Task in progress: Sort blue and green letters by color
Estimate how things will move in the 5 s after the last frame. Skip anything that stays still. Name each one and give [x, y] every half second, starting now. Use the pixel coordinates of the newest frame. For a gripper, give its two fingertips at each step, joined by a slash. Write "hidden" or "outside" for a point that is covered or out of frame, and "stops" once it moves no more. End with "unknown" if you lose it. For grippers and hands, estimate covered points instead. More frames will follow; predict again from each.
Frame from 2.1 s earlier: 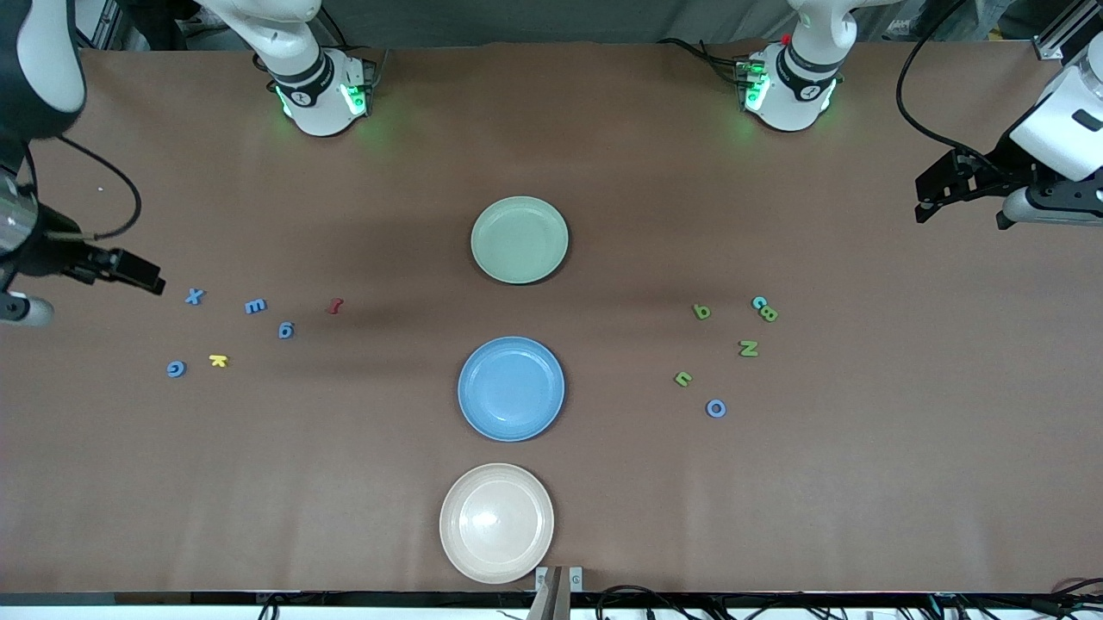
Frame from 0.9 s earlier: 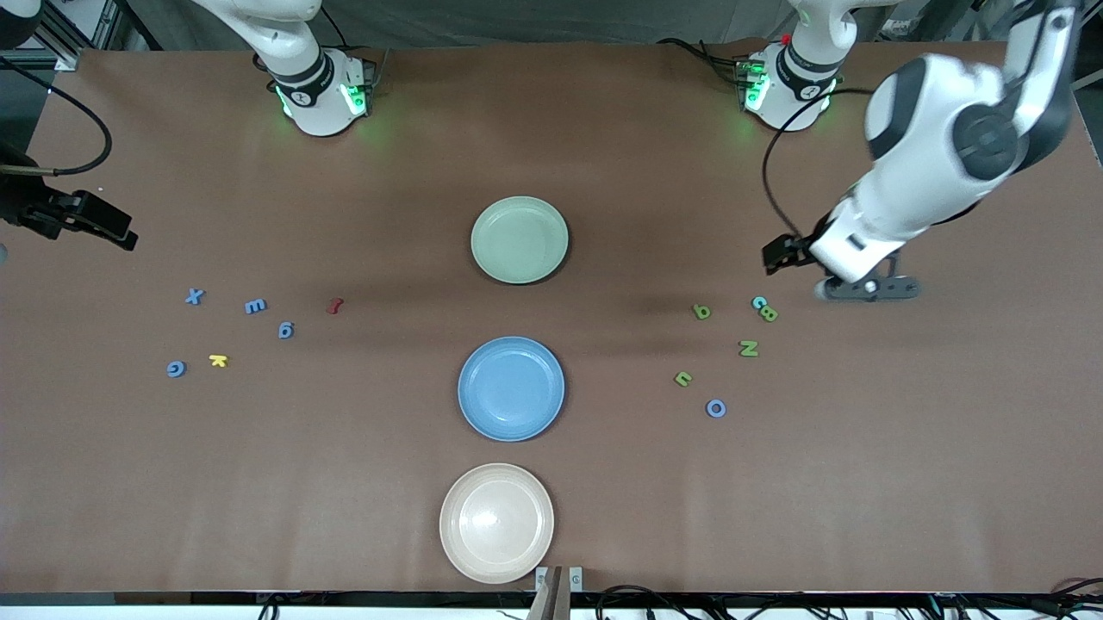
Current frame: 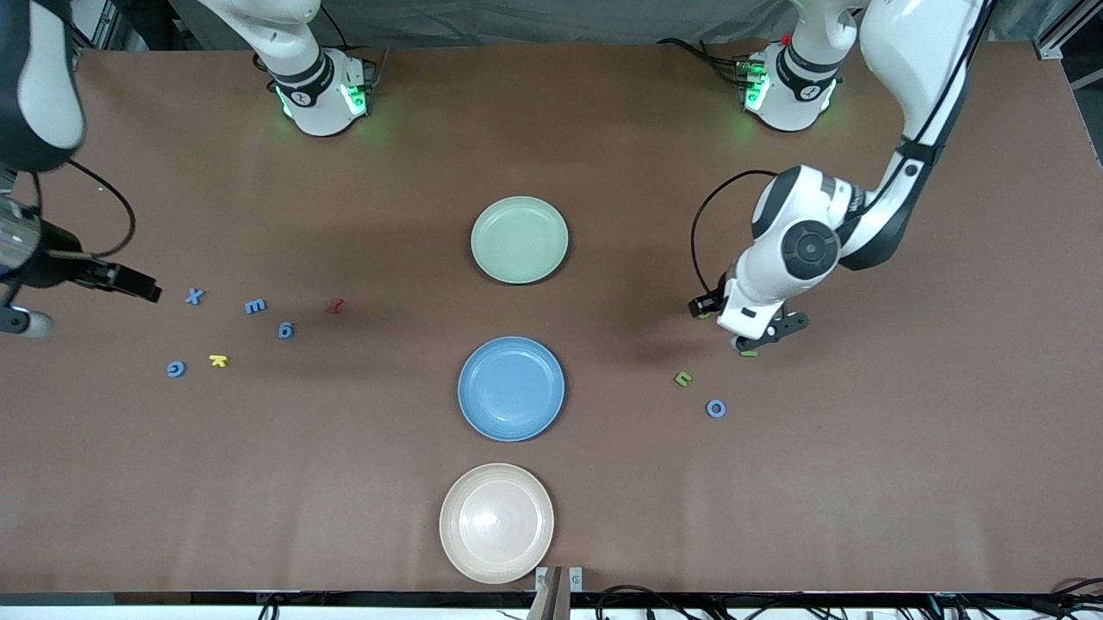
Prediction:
blue lowercase letter g: [286, 329] [286, 329] [286, 329] [286, 329] [286, 329] [286, 329] [282, 333] [281, 334] [276, 341] [270, 349] [283, 366]
green letter p: [701, 312] [701, 312] [701, 312] hidden hidden hidden [579, 274] hidden hidden [533, 222] [533, 222]
robot's left gripper: [699, 311]/[732, 298] [688, 313]/[718, 301] [687, 313]/[717, 302] [687, 315]/[712, 306] [693, 316]/[704, 312] [638, 308]/[649, 304] [564, 269]/[576, 264] [521, 225]/[533, 221] [514, 259]/[549, 242] [593, 335]/[638, 329] [672, 374]/[716, 365]
robot's right gripper: [100, 283]/[157, 295] [145, 305]/[195, 318] [197, 309]/[240, 321] [248, 322]/[287, 331] [263, 322]/[303, 328] [272, 323]/[299, 326] [278, 327]/[292, 328] [278, 327]/[292, 329] [272, 335]/[284, 336] [265, 341]/[276, 342] [281, 359]/[292, 361]

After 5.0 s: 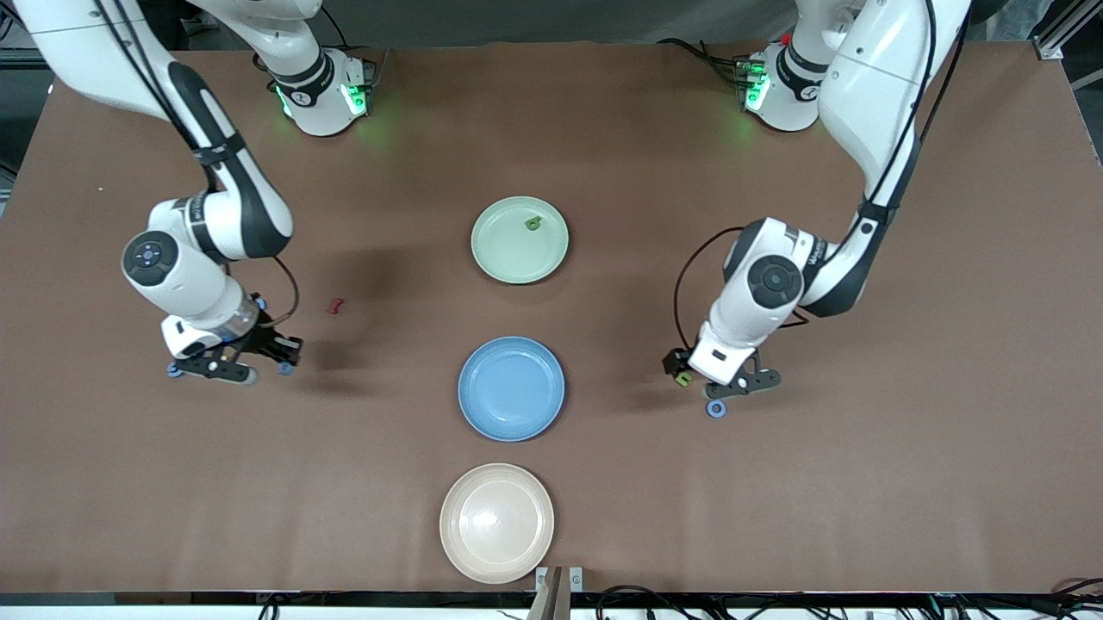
blue lowercase letter g: [284, 367] [375, 383] [458, 391] [487, 389] stops
robot's left gripper: [675, 375]/[719, 366] [687, 387]/[725, 372] [682, 391]/[717, 374] [675, 389]/[706, 374] [675, 387]/[701, 374] [679, 384]/[690, 379] [670, 380]/[681, 375] [562, 301]/[573, 297] [512, 239]/[523, 235] [501, 244]/[536, 231] [587, 310]/[633, 299]
robot's right gripper: [286, 360]/[298, 363] [374, 379]/[386, 380] [465, 385]/[478, 384] [471, 383]/[506, 386] [373, 396]/[416, 411] [267, 380]/[302, 407] [225, 335]/[249, 368] [233, 294]/[253, 326] [249, 286]/[265, 313] [253, 299]/[258, 308] [248, 306]/[253, 314]

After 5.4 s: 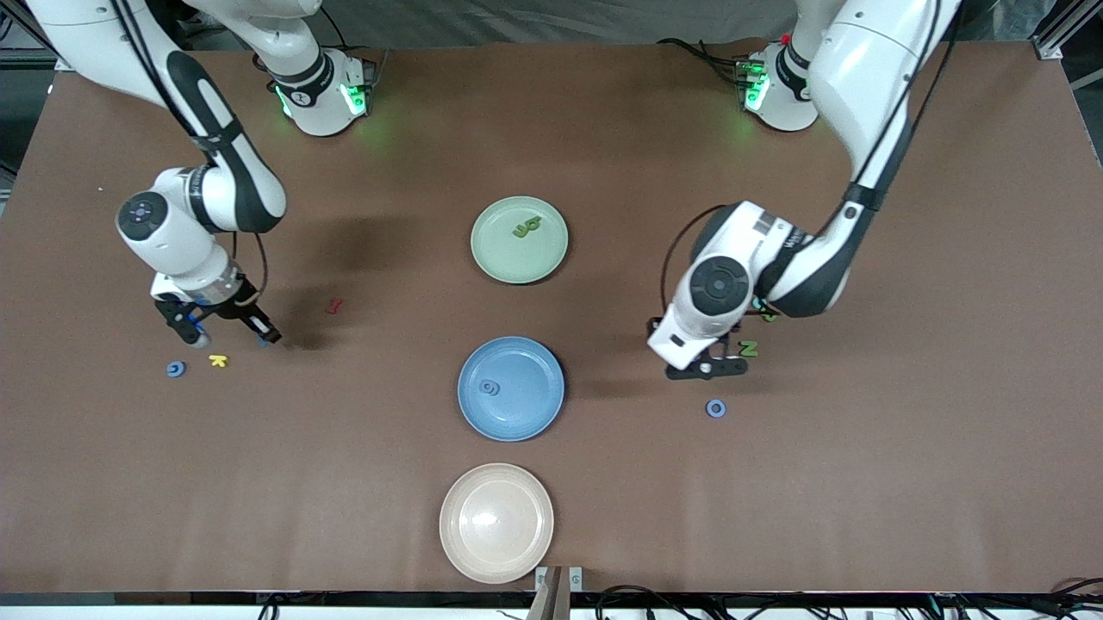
blue letter E: [264, 336] [357, 354] [458, 366] [511, 385] stops
robot's left gripper: [662, 335]/[711, 330] [712, 347]/[759, 348] [731, 347]/[778, 355] [736, 347]/[782, 356] [733, 347]/[777, 354] [733, 347]/[773, 353] [739, 350]/[756, 352] [709, 346]/[725, 347] [583, 291]/[600, 289] [522, 244]/[537, 240] [514, 268]/[553, 256]
robot's right gripper: [268, 331]/[275, 339] [357, 346]/[368, 351] [456, 360]/[469, 361] [493, 374]/[515, 375] [425, 379]/[470, 386] [309, 382]/[355, 389] [211, 366]/[257, 369] [151, 327]/[197, 326] [159, 300]/[202, 301] [169, 291]/[207, 294] [181, 295]/[205, 297]

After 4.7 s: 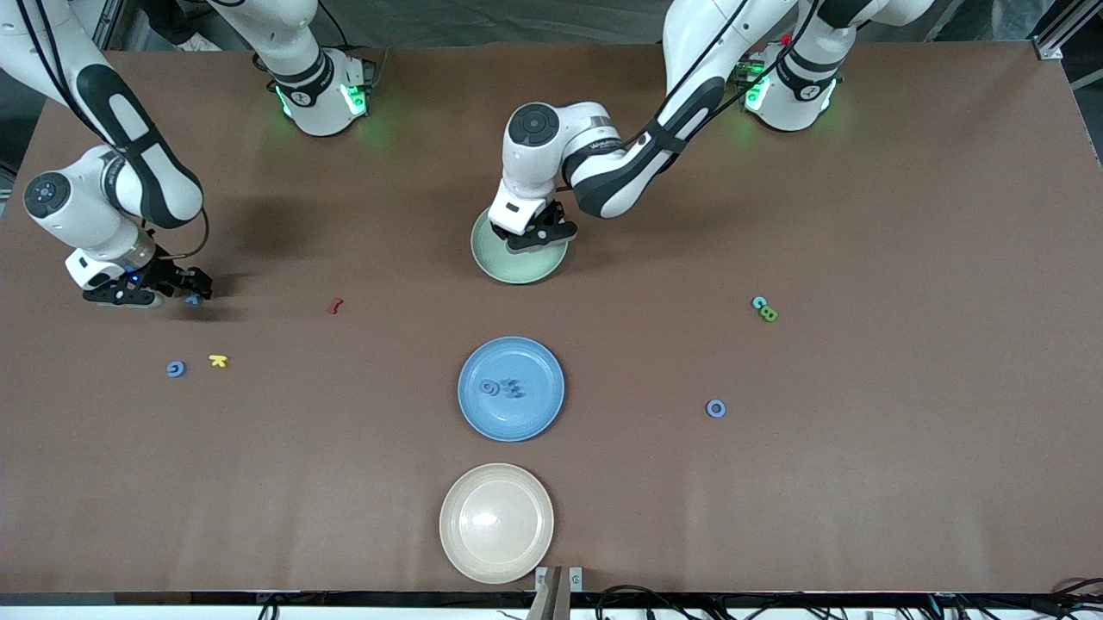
blue letter X: [195, 296] [191, 299] [187, 302] [223, 330] [318, 365] [396, 377] [446, 376] [496, 376] [507, 375] stops
robot's left gripper: [514, 242]/[534, 237] [541, 290]/[584, 277] [665, 332]/[710, 319] [724, 340]/[764, 324] [752, 327]/[787, 310] [759, 325]/[791, 308] [757, 322]/[786, 306] [760, 321]/[773, 315] [762, 328]/[773, 322] [728, 342]/[741, 338] [610, 283]/[623, 279]
robot's right gripper: [172, 293]/[207, 295] [183, 297]/[200, 298] [182, 297]/[196, 298] [210, 323]/[223, 325] [308, 359]/[323, 362] [421, 388]/[437, 389] [480, 378]/[499, 377] [445, 387]/[489, 392] [329, 400]/[375, 405] [204, 399]/[252, 397] [133, 375]/[181, 370]

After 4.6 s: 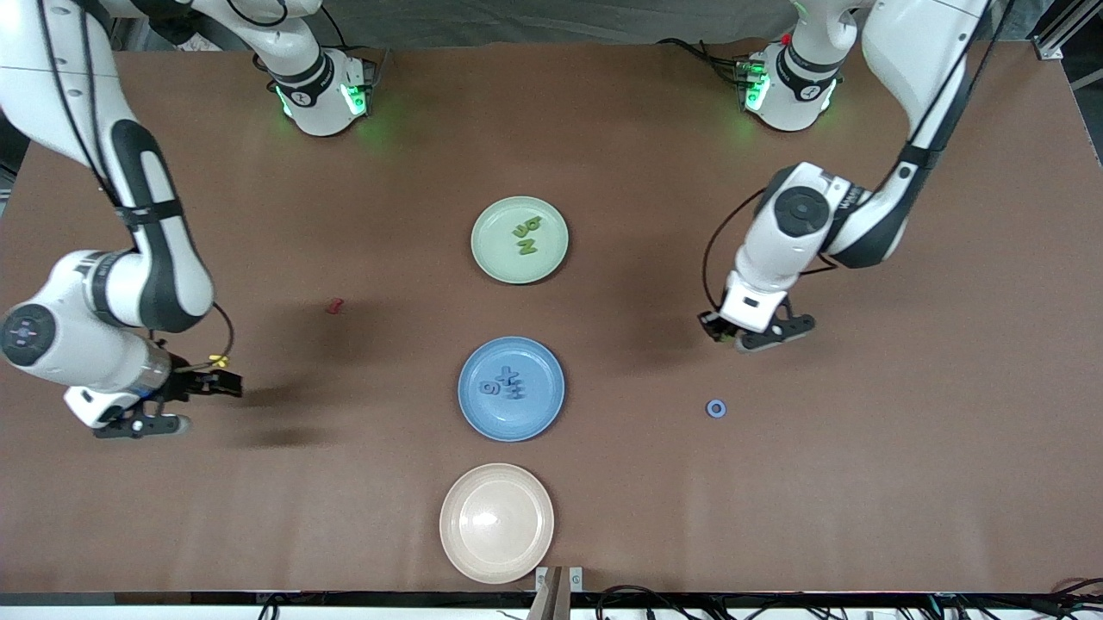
blue capital letter G: hidden [176, 369] [176, 369] [174, 370] [173, 371] [171, 372] [194, 380] [274, 390] [399, 393] [468, 399] [502, 408]
robot's left gripper: [717, 339]/[730, 335] [593, 271]/[605, 267] [516, 245]/[528, 241] [503, 266]/[535, 256] [597, 330]/[649, 317] [699, 336]/[759, 332] [812, 295]/[878, 289] [873, 251]/[941, 238] [888, 247]/[958, 236] [899, 236]/[972, 229] [913, 231]/[989, 230]
robot's right gripper: [190, 397]/[239, 393] [129, 373]/[177, 368] [137, 363]/[183, 358] [148, 368]/[194, 364] [161, 373]/[182, 371] [164, 373]/[180, 373] [167, 376]/[185, 376] [266, 388]/[283, 391] [395, 389]/[412, 392] [482, 392]/[500, 394] [451, 400]/[496, 406]

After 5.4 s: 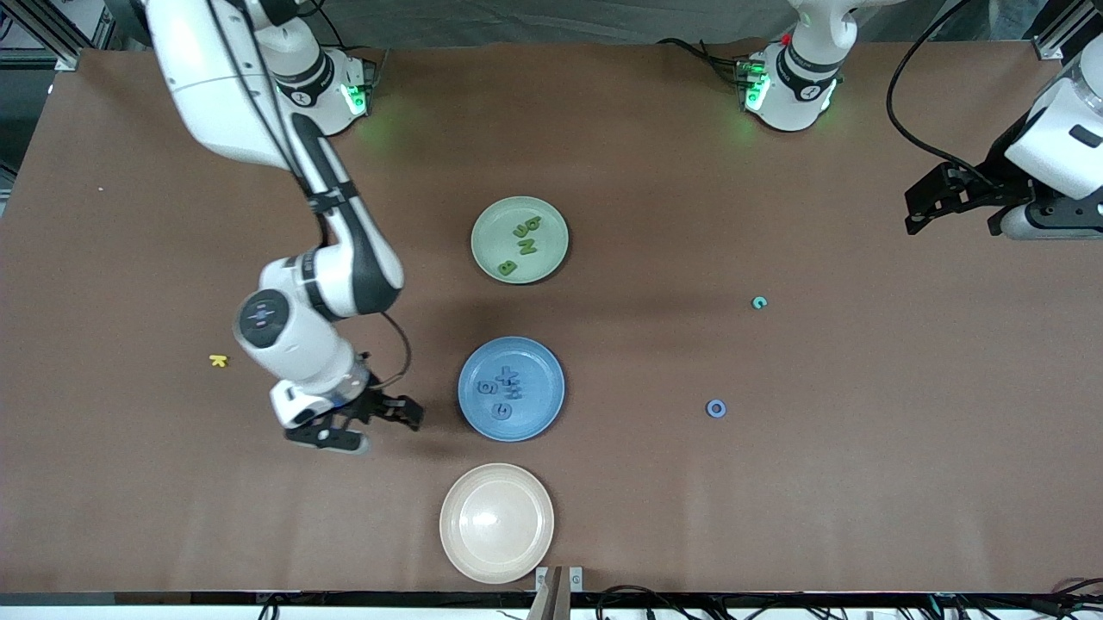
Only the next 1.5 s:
robot's right gripper: [370, 420]/[416, 426] [233, 410]/[283, 410] [109, 363]/[170, 362] [31, 279]/[103, 280]

